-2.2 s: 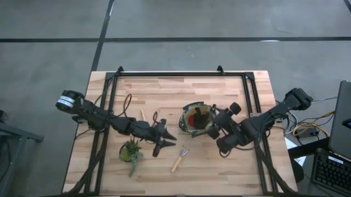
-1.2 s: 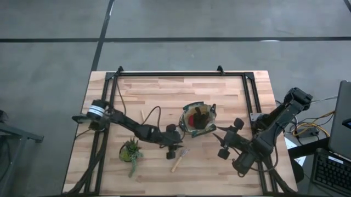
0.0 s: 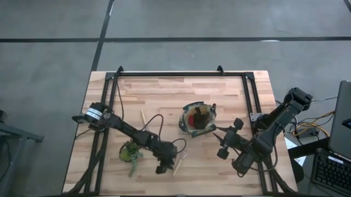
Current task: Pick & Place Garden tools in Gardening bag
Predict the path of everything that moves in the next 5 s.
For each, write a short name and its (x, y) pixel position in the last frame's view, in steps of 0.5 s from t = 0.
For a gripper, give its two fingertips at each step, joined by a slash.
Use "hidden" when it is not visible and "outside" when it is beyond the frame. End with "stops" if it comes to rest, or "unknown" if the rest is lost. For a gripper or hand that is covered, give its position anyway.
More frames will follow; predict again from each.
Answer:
wooden-handled hand rake: (180, 163) (180, 163) (180, 163) (180, 162) (180, 162) (181, 160) (186, 152) (191, 144) (195, 136) (196, 129) (196, 128)
robot's left gripper: (173, 165)/(173, 169) (176, 154)/(176, 158) (180, 143)/(180, 148) (183, 145)/(183, 150) (184, 147)/(184, 151) (185, 147)/(185, 151) (188, 150)/(188, 150) (192, 142)/(192, 142) (194, 134)/(194, 134) (196, 125)/(196, 125) (197, 122)/(197, 122)

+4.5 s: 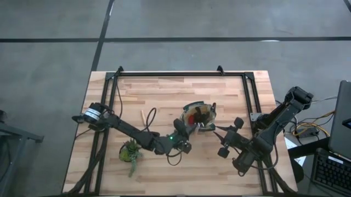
robot's left gripper: (196, 125)/(196, 125) (197, 122)/(197, 122) (197, 125)/(197, 125) (193, 124)/(193, 124) (192, 126)/(192, 126) (192, 124)/(192, 125) (187, 118)/(189, 121) (175, 110)/(178, 114) (168, 110)/(172, 114) (168, 130)/(170, 134) (151, 129)/(153, 133)

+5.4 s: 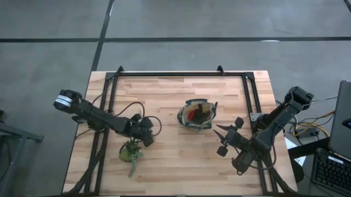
wooden-handled wire rake: (146, 123) (146, 123) (149, 127) (162, 140) (175, 144) (181, 148) (189, 150) (191, 150) (197, 144) (203, 138) (208, 131)
robot's left gripper: (149, 128)/(151, 131) (149, 130)/(150, 133) (154, 133)/(154, 133) (165, 153)/(165, 153) (175, 150)/(175, 150) (180, 153)/(180, 153) (188, 156)/(188, 156) (191, 156)/(191, 156) (191, 154)/(191, 155) (189, 148)/(186, 154) (184, 139)/(182, 145)
robot's right gripper: (213, 129)/(216, 126) (213, 129)/(216, 126) (213, 129)/(216, 126) (212, 131)/(215, 127) (201, 148)/(201, 143) (189, 153)/(190, 144) (189, 159)/(188, 151) (189, 161)/(189, 157) (190, 157)/(190, 157) (194, 153)/(194, 153) (210, 135)/(210, 135)

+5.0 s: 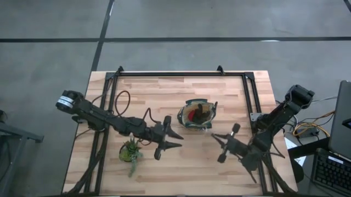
wooden-handled hand rake: (196, 129) (196, 129) (197, 129) (199, 129) (200, 129) (202, 128) stops
wooden-handled wire rake: (208, 131) (213, 124) (209, 124) (204, 122) (205, 121) (208, 121) (207, 124) (208, 127) stops
robot's left gripper: (184, 139)/(182, 145) (184, 137)/(182, 143) (183, 138)/(182, 144) (183, 138)/(182, 144) (183, 138)/(182, 144) (183, 138)/(182, 144) (183, 139)/(182, 145) (183, 139)/(182, 145) (183, 135)/(182, 141) (182, 129)/(182, 129) (166, 119)/(166, 120)
robot's right gripper: (210, 135)/(210, 135) (215, 124)/(215, 124) (208, 126)/(208, 126) (203, 121)/(204, 121) (205, 121)/(205, 121) (207, 121)/(208, 120) (203, 125)/(205, 120) (202, 124)/(204, 119) (204, 122)/(206, 117) (212, 118)/(212, 118) (222, 116)/(222, 116)

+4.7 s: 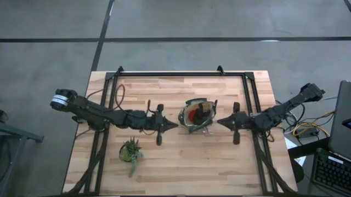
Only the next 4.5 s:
robot's left gripper: (179, 126)/(179, 126) (159, 118)/(159, 118) (148, 114)/(148, 114) (144, 114)/(145, 115) stops
robot's right gripper: (216, 121)/(216, 121) (223, 116)/(223, 116) (227, 113)/(227, 113) (227, 114)/(227, 114) (225, 117)/(225, 117) stops

